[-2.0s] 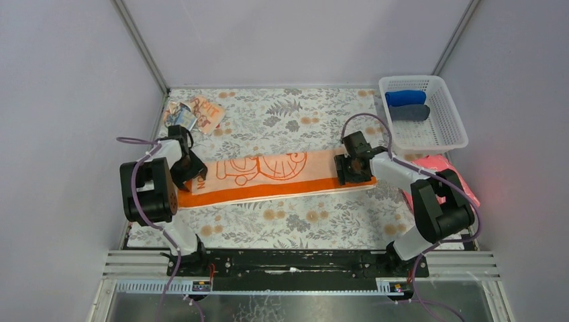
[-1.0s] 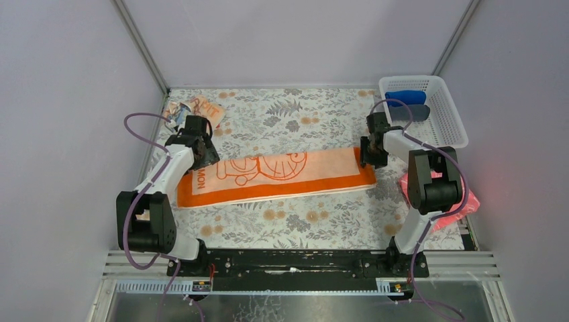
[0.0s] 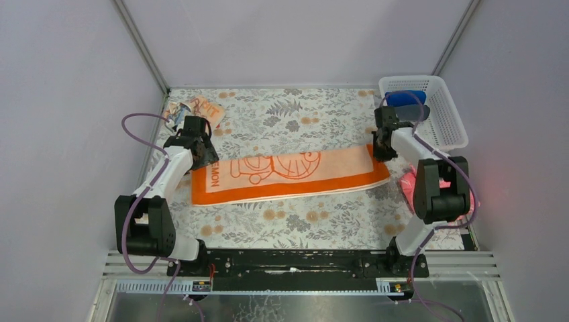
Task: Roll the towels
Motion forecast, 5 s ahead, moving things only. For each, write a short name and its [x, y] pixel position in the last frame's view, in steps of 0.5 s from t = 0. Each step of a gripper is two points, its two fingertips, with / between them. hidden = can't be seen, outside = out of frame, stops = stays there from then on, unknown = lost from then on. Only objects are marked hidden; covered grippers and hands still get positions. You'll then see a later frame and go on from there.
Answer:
orange cartoon-print towel: [291, 175] [324, 166] [304, 170] [295, 171] [287, 173] stops
robot's left gripper: [188, 171]/[209, 162] [187, 170]/[208, 161] [189, 170]/[210, 161] [191, 170]/[212, 161] [193, 171]/[214, 162] [195, 171]/[215, 162] [200, 172]/[220, 163] [228, 171]/[240, 166] [237, 178]/[245, 175] [241, 183]/[247, 180] [246, 180]/[251, 178]
robot's right gripper: [382, 160]/[382, 160] [416, 129]/[416, 129] [344, 130]/[344, 130] [284, 152]/[284, 152] [262, 156]/[262, 156] [252, 164]/[253, 164] [247, 170]/[256, 169] [299, 163]/[313, 162] [310, 166]/[328, 164] stops

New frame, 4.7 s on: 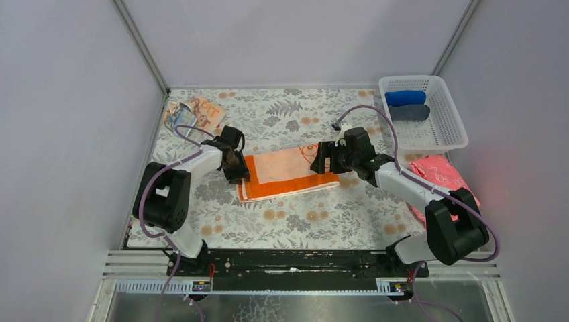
robot's left gripper: [242, 182]/[248, 180] [247, 179]/[249, 178] [246, 181]/[249, 180] [247, 180]/[248, 180] [243, 176]/[244, 175] [236, 187]/[237, 187] [235, 185]/[236, 184] [224, 194]/[233, 189] [224, 176]/[240, 167] [240, 193]/[247, 186] [231, 181]/[240, 168]
robot's right gripper: [312, 167]/[330, 165] [312, 167]/[330, 165] [312, 168]/[330, 166] [312, 168]/[330, 166] [312, 168]/[331, 166] [314, 180]/[331, 179] [309, 174]/[325, 173] [308, 175]/[323, 174] [300, 170]/[314, 170] [303, 174]/[312, 178] [307, 157]/[312, 163]

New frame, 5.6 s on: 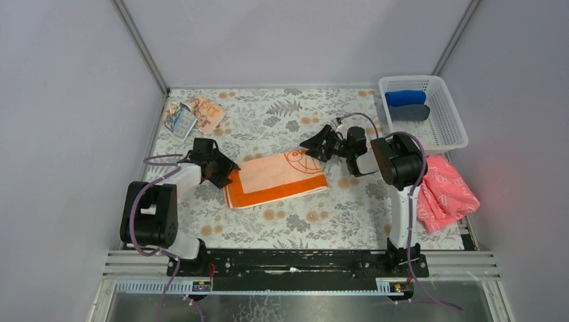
orange cartoon-print towel: [276, 178] [275, 178] [279, 179] [282, 177] [285, 164] [285, 161] stops
robot's left gripper: [229, 180]/[237, 168] [244, 149]/[257, 140] [265, 137]/[285, 134] [256, 166]/[270, 163] [269, 143]/[289, 145] [256, 145]/[280, 142] [268, 181]/[282, 177] [257, 178]/[269, 172] [238, 176]/[256, 166] [235, 192]/[251, 183] [235, 192]/[250, 184]
robot's right gripper: [301, 145]/[306, 152] [302, 177]/[313, 182] [305, 183]/[321, 179] [307, 192]/[320, 187] [298, 200]/[312, 193] [293, 195]/[305, 184] [290, 200]/[301, 189] [279, 207]/[288, 196] [275, 206]/[283, 193] [270, 206]/[278, 193] [273, 206]/[278, 195]

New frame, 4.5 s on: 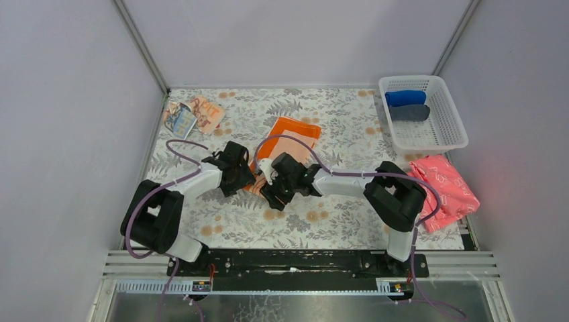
robot's left gripper: [235, 192]/[251, 183] [235, 192]/[250, 184] [236, 190]/[248, 184] [235, 189]/[247, 183] [228, 185]/[245, 172] [232, 195]/[248, 184] [234, 195]/[245, 187] [227, 188]/[245, 174] [234, 201]/[250, 186] [241, 193]/[255, 180] [245, 188]/[256, 176]
robot's right gripper: [271, 206]/[278, 194] [273, 206]/[278, 195] [275, 198]/[275, 198] [273, 199]/[273, 199] [273, 199]/[273, 199] [278, 199]/[278, 199] [279, 199]/[279, 199] [279, 192]/[279, 192] [283, 194]/[283, 194] stops

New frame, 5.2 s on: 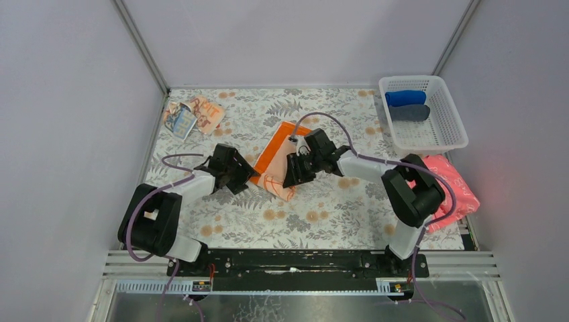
orange cartoon-print towel: [287, 160] [288, 159] [288, 158] [288, 158] [288, 157] [288, 154] [282, 163] [274, 175] stops
robot's left gripper: [247, 186]/[257, 174] [247, 185]/[258, 174] [248, 184]/[259, 172] [250, 182]/[260, 171] [250, 181]/[261, 170] [251, 179]/[262, 168] [244, 184]/[256, 173] [231, 198]/[246, 187] [226, 195]/[244, 180] [233, 204]/[250, 187] [242, 200]/[249, 193]
robot's right gripper: [283, 186]/[290, 184] [269, 193]/[276, 185] [276, 193]/[282, 183] [276, 192]/[283, 181] [278, 193]/[285, 182] [279, 188]/[286, 178] [276, 189]/[276, 189] [267, 208]/[267, 208] stops

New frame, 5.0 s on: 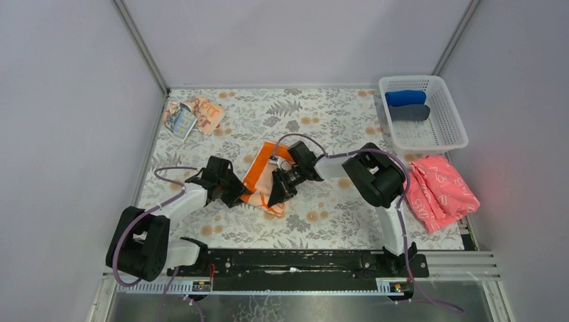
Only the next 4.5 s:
robot's left gripper: [242, 200]/[249, 192] [243, 197]/[249, 190] [243, 196]/[250, 190] [242, 196]/[250, 189] [242, 196]/[250, 189] [242, 197]/[250, 189] [236, 197]/[250, 182] stops
robot's right gripper: [270, 205]/[270, 205] [268, 201]/[276, 192] [265, 208]/[271, 195] [271, 211]/[276, 199] [269, 208]/[275, 195] [271, 207]/[271, 207] [271, 206]/[271, 206] [274, 204]/[274, 204] [275, 202]/[276, 202] [272, 196]/[284, 185]

